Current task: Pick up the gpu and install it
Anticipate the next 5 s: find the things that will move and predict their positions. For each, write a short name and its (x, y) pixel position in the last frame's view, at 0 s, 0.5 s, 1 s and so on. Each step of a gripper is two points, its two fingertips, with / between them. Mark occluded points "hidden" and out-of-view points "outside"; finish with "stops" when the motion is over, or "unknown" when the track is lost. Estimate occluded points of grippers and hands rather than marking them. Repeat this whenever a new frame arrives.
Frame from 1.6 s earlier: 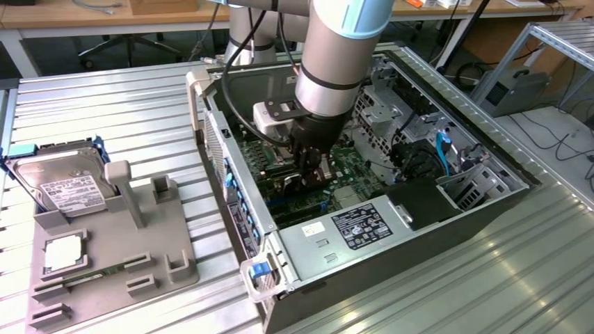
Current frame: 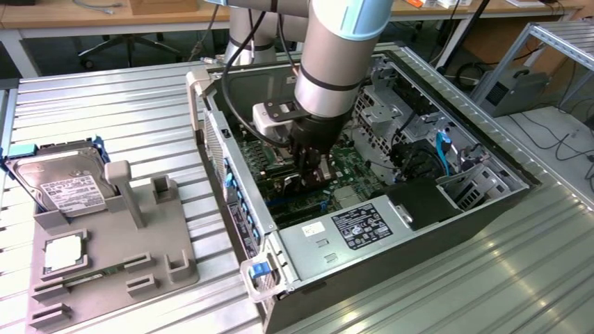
black two-finger gripper: (304, 181)/(307, 186) (304, 181)/(307, 186) (304, 181)/(307, 186) (303, 182)/(306, 187) (303, 182)/(306, 187) (303, 182)/(305, 187) (302, 181)/(307, 189) (301, 179)/(308, 190) (300, 178)/(310, 191) (299, 173)/(313, 189) (298, 165)/(315, 184)

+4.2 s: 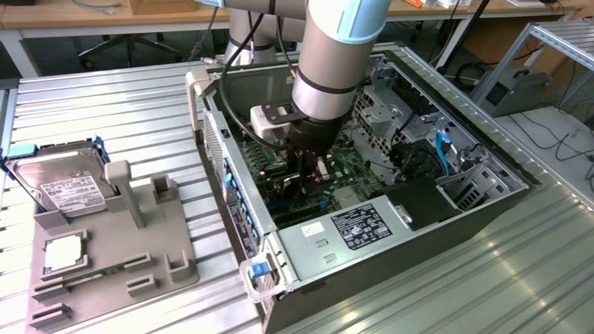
black two-finger gripper: (300, 177)/(311, 192) (299, 169)/(314, 187) (298, 162)/(316, 182) (297, 154)/(319, 177) (298, 150)/(321, 173) (299, 147)/(322, 169) (300, 143)/(323, 165) (303, 144)/(321, 161) (307, 149)/(316, 158) (309, 151)/(314, 156) (310, 152)/(313, 155)

